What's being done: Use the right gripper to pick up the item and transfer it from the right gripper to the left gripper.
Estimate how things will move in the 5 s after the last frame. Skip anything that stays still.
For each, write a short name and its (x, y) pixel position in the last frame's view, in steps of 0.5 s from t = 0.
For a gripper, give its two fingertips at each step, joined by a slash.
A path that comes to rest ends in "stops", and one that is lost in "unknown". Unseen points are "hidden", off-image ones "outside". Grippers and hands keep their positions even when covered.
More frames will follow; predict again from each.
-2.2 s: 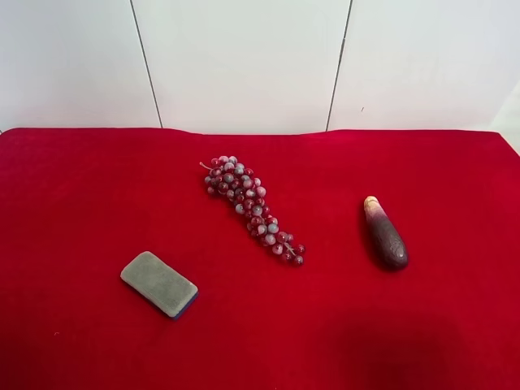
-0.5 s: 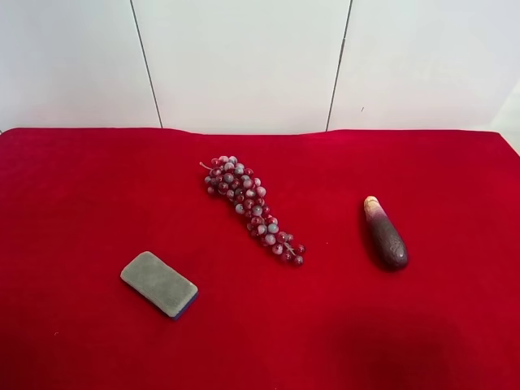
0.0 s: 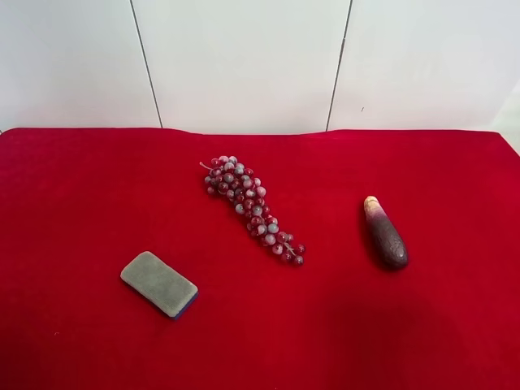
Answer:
purple eggplant: (387, 235) (387, 235) (387, 235) (387, 235) (387, 235) (387, 235) (388, 234) (391, 232) (394, 230) (369, 207) (301, 154)
right gripper: outside outside (442, 234)/(511, 249) (403, 229)/(475, 240) (373, 230)/(437, 238) (366, 243)/(428, 251) (367, 252)/(425, 259) (375, 251)/(421, 256) (384, 249)/(417, 254) (364, 231)/(390, 232) (302, 185)/(325, 181)

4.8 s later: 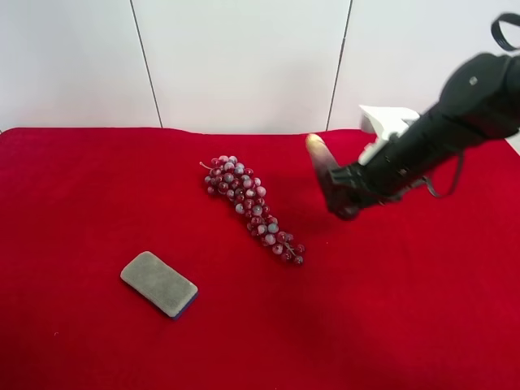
purple eggplant: (333, 179) (253, 117) (232, 132) (189, 154) (187, 155) (184, 156) (185, 151) (183, 149) (177, 149) (174, 149) (162, 147)
left gripper: outside outside outside outside outside outside outside (98, 144)/(91, 140) (167, 140)/(161, 135) (183, 116)/(177, 116) (185, 121)/(180, 119)
right gripper: (331, 207)/(356, 203) (257, 152)/(279, 147) (244, 168)/(262, 161) (210, 192)/(227, 177) (208, 193)/(225, 178) (206, 195)/(223, 179) (206, 190)/(223, 175) (202, 189)/(220, 173) (196, 190)/(214, 174) (193, 189)/(211, 174) (179, 193)/(197, 176)

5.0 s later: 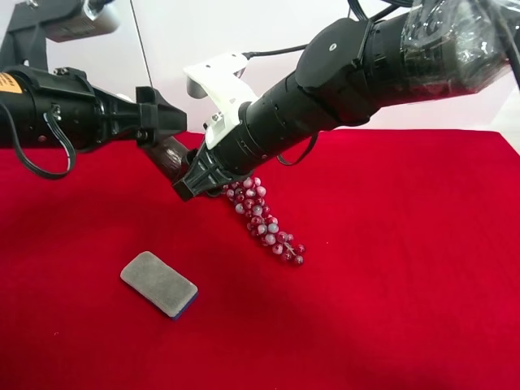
purple eggplant: (162, 147) (155, 142) (155, 141) (155, 141) (154, 140) (149, 144) (149, 144) (149, 145) (150, 146) (151, 149) (151, 156)
left gripper: (185, 121)/(180, 119) (197, 140)/(192, 136) (192, 134)/(187, 131) (187, 129)/(183, 126) (182, 123)/(179, 121) (174, 120)/(172, 120) (174, 120)/(171, 119) (175, 122)/(171, 121) (175, 123)/(172, 122) (175, 128)/(172, 126) (175, 135)/(172, 133)
right gripper: (179, 193)/(197, 176) (172, 188)/(192, 171) (170, 188)/(191, 171) (168, 187)/(189, 170) (167, 187)/(188, 170) (149, 194)/(184, 197) (148, 194)/(184, 198) (139, 173)/(184, 179) (191, 171)/(243, 174) (297, 180)/(362, 172) (435, 248)/(478, 163)

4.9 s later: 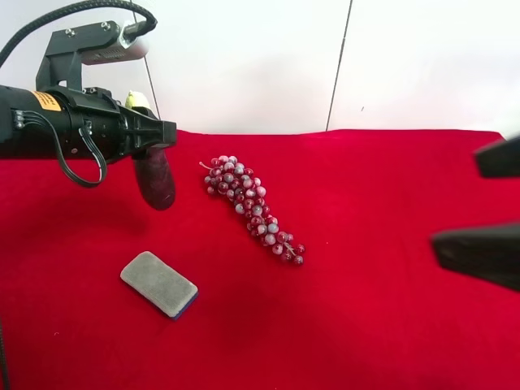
purple eggplant: (151, 155) (150, 162) (133, 174) (124, 172) (135, 189) (161, 199) (172, 200) (171, 204) (170, 208) (171, 204) (173, 197)
left gripper: (175, 133)/(172, 132) (175, 142)/(172, 139) (159, 152)/(156, 147) (152, 156)/(143, 151) (163, 177)/(150, 170) (187, 186)/(173, 178) (197, 186)/(183, 178) (197, 191)/(183, 183) (197, 195)/(183, 188) (198, 193)/(184, 185) (199, 186)/(185, 179)

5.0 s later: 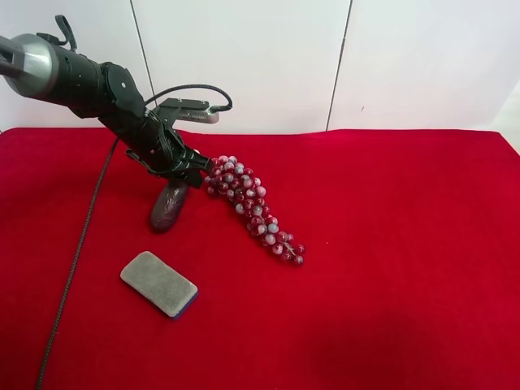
purple eggplant: (173, 197) (185, 201) (177, 205) stops
left gripper: (199, 186)/(185, 179) (212, 190)/(170, 178) (216, 191)/(166, 177) (215, 190)/(165, 176) (205, 182)/(156, 169) (188, 158)/(133, 146) (147, 146)/(87, 136) (89, 163)/(34, 163) outside outside outside

